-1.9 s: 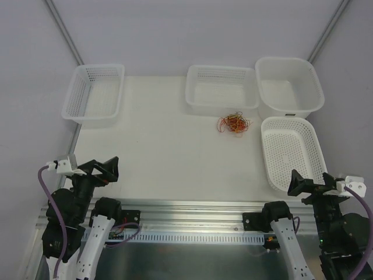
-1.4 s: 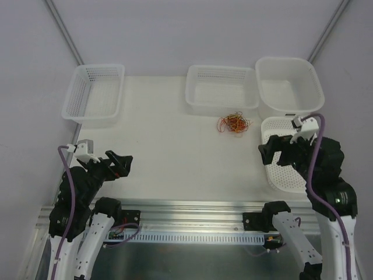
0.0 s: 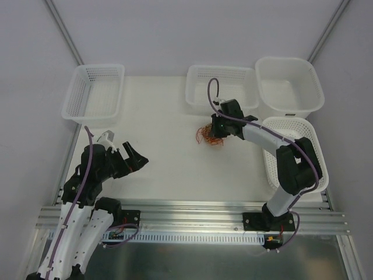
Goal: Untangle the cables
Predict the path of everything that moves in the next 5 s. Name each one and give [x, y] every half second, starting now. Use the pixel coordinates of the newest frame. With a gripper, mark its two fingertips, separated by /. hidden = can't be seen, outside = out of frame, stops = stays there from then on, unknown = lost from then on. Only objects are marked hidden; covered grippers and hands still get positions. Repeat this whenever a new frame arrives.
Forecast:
tangled cable bundle: [212, 135] [188, 160] [188, 160] [190, 160] [191, 160] [189, 162] [188, 167] [205, 157] [226, 151] [234, 144] [246, 126]
orange cable: [208, 135] [185, 165] [185, 165] [186, 164] [187, 164] [186, 166] [185, 169] [187, 158] [176, 142] [169, 142] [166, 143]
orange cable: [211, 135] [188, 161] [188, 162] [190, 161] [191, 160] [189, 163] [188, 167] [204, 158] [225, 152] [232, 146] [244, 128]
yellow cable: [213, 135] [190, 161] [189, 161] [192, 159] [194, 159] [191, 162] [189, 166] [206, 157] [227, 151] [234, 145] [246, 127]
robot's left gripper: [131, 166]/[147, 159] [143, 172]/[158, 164] [162, 178]/[174, 174] [175, 175]/[185, 172] [181, 173]/[182, 173] [179, 172]/[180, 172] [177, 175]/[178, 175] [165, 160]/[166, 160] [127, 124]/[128, 124] [116, 132]/[117, 132] [108, 157]/[109, 156]
robot's right gripper: [210, 135]/[210, 135] [193, 158]/[197, 157] [194, 154]/[208, 150] [206, 162]/[222, 157] [208, 168]/[223, 163] [192, 155]/[208, 151] [183, 161]/[196, 160] [211, 157]/[211, 157] [240, 147]/[240, 147] [244, 139]/[244, 139] [260, 116]/[260, 116]

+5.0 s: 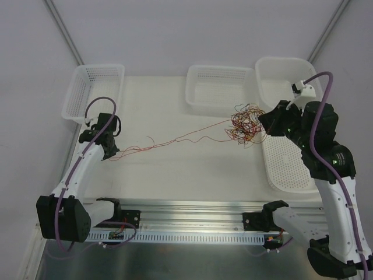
tangled cable bundle: [247, 124] [236, 142] [227, 156] [226, 160] [226, 161] [227, 162] [229, 165] [230, 167] [233, 169] [233, 167] [228, 166]
orange cable: [166, 143] [169, 154] [177, 168] [177, 168] [177, 169] [170, 161] [152, 142] [134, 122] [102, 109] [109, 104] [124, 106]
orange cable: [245, 127] [234, 144] [225, 158] [225, 161] [224, 163] [224, 163] [222, 164] [221, 165] [223, 167] [224, 168] [221, 166]
yellow cable: [247, 126] [237, 143] [228, 157] [227, 160] [227, 161] [228, 163] [230, 165] [231, 168] [234, 169] [233, 168] [229, 167]
robot's left gripper: [107, 156]/[108, 156] [113, 150]/[122, 146] [137, 156]/[154, 152] [170, 153]/[184, 156] [179, 154]/[186, 159] [183, 161]/[184, 161] [160, 113]/[161, 113] [99, 81]/[100, 81] [59, 79]/[60, 78] [85, 83]/[86, 83] [115, 93]/[116, 92]
robot's right gripper: [261, 116]/[261, 116] [246, 134]/[246, 134] [234, 151]/[234, 151] [234, 153]/[234, 153] [234, 155]/[234, 155] [233, 155]/[233, 155] [236, 159]/[236, 159] [239, 163]/[239, 163] [243, 164]/[243, 164] [241, 161]/[241, 161] [224, 154]/[241, 155]

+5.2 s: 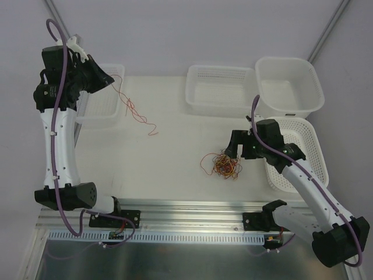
tangled cable bundle: [226, 165] [226, 165] [226, 165] [226, 165] [226, 165] [224, 165] [219, 165] [214, 166] [220, 164] [231, 159] [230, 157]
orange cable: [132, 107] [111, 84] [94, 69] [97, 87] [100, 103] stops
orange cable: [219, 165] [219, 165] [219, 165] [219, 165] [219, 165] [217, 165] [213, 165] [209, 165] [195, 156] [166, 138] [150, 127]
yellow cable: [227, 166] [227, 166] [227, 166] [227, 166] [227, 166] [225, 166] [219, 166] [214, 166] [220, 164] [231, 160] [230, 158]
robot's left gripper: [112, 79]/[113, 79] [95, 36]/[96, 36] [68, 25]/[69, 24] [77, 65]/[93, 55] [98, 85]/[117, 76] [162, 152]/[180, 150] [177, 168]/[196, 165] [184, 169]/[196, 165] [189, 165]/[189, 165] [125, 123]/[126, 123] [87, 99]/[88, 98]
robot's right gripper: [225, 152]/[244, 152] [228, 152]/[247, 151] [229, 154]/[247, 152] [228, 154]/[246, 152] [228, 154]/[246, 153] [221, 163]/[238, 163] [221, 165]/[221, 165] [218, 166]/[218, 166] [222, 166]/[222, 166] [237, 157]/[237, 157] [241, 159]/[241, 159]

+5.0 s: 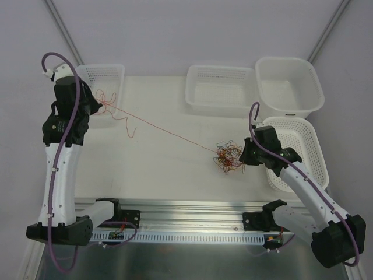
tangled cable bundle: [230, 157] [237, 161] [241, 163] [233, 163] stops
orange cable: [152, 127] [119, 120] [81, 116] [109, 125] [132, 134] [144, 144] [146, 154] [147, 150] stops
yellow cable: [230, 158] [237, 162] [242, 164] [234, 164] stops
robot's left gripper: [91, 100]/[92, 100] [50, 88]/[51, 87] [54, 82]/[55, 81] [93, 98]/[93, 98] [144, 114]/[144, 114] [142, 131]/[143, 130] [136, 145]/[138, 144] [127, 154]/[143, 141] [123, 158]/[138, 144] [119, 166]/[135, 152] [115, 168]/[131, 154]
robot's right gripper: [241, 159]/[241, 159] [246, 162]/[246, 162] [246, 162]/[246, 162] [226, 158]/[241, 158] [223, 158]/[241, 158] [223, 158]/[241, 158] [224, 160]/[242, 160] [224, 161]/[242, 161] [224, 163]/[242, 162] stops

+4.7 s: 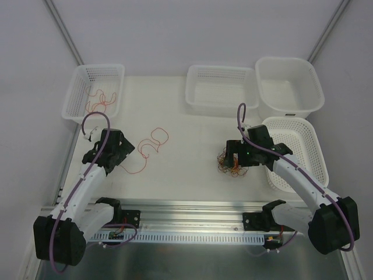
tangled cable bundle: [232, 163] [232, 163] [232, 163] [232, 163] [232, 163] [232, 163] [231, 162] [231, 162] [231, 162] [226, 165] [210, 167]
orange cable: [147, 149] [147, 149] [149, 147] [150, 145] [148, 134] [133, 100] [106, 89] [103, 98] [102, 101] stops
yellow cable: [233, 164] [233, 164] [233, 164] [233, 164] [233, 164] [232, 164] [232, 163] [232, 163] [232, 163] [227, 167] [211, 168]
robot's left gripper: [114, 163]/[130, 148] [122, 169]/[139, 157] [131, 155]/[148, 146] [141, 147]/[141, 147] [137, 138]/[138, 138] [120, 78]/[121, 78] [88, 65]/[89, 64] [78, 85]/[90, 74] [90, 94]/[105, 80] [137, 136]/[156, 130] [149, 158]/[168, 153]
robot's right gripper: [223, 164]/[240, 163] [223, 164]/[240, 163] [223, 164]/[240, 163] [223, 164]/[241, 163] [224, 163]/[241, 162] [225, 164]/[242, 163] [226, 165]/[244, 164] [229, 167]/[248, 165] [231, 161]/[250, 160] [217, 164]/[233, 162] [198, 166]/[214, 161]

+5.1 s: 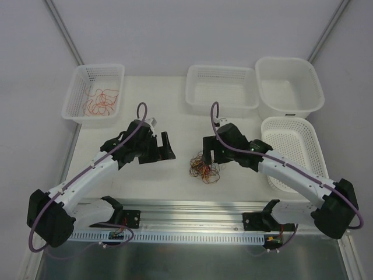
tangled cable bundle: [205, 167] [205, 167] [206, 168] [207, 167] [185, 156] [146, 141] [153, 143] [167, 152] [171, 153] [171, 154] [168, 159]
yellow cable: [206, 168] [206, 168] [207, 168] [209, 167] [212, 148] [208, 132] [201, 163] [196, 173] [197, 174] [197, 173] [195, 169]
robot's left gripper: [156, 160]/[175, 157] [179, 163]/[197, 163] [187, 167]/[205, 169] [195, 170]/[201, 170] [173, 160]/[174, 160] [135, 143]/[136, 142] [145, 145]/[146, 145] [160, 152]/[161, 152] [165, 154]/[166, 154] [163, 153]/[164, 153] [158, 159]/[161, 159]
robot's right gripper: [203, 159]/[219, 156] [215, 165]/[226, 168] [218, 162]/[218, 162] [218, 157]/[218, 157] [252, 131]/[252, 131] [272, 123]/[272, 123] [242, 143]/[252, 143] [203, 156]/[214, 149] [172, 158]/[180, 153] [168, 156]/[168, 156] [185, 144]/[185, 144]

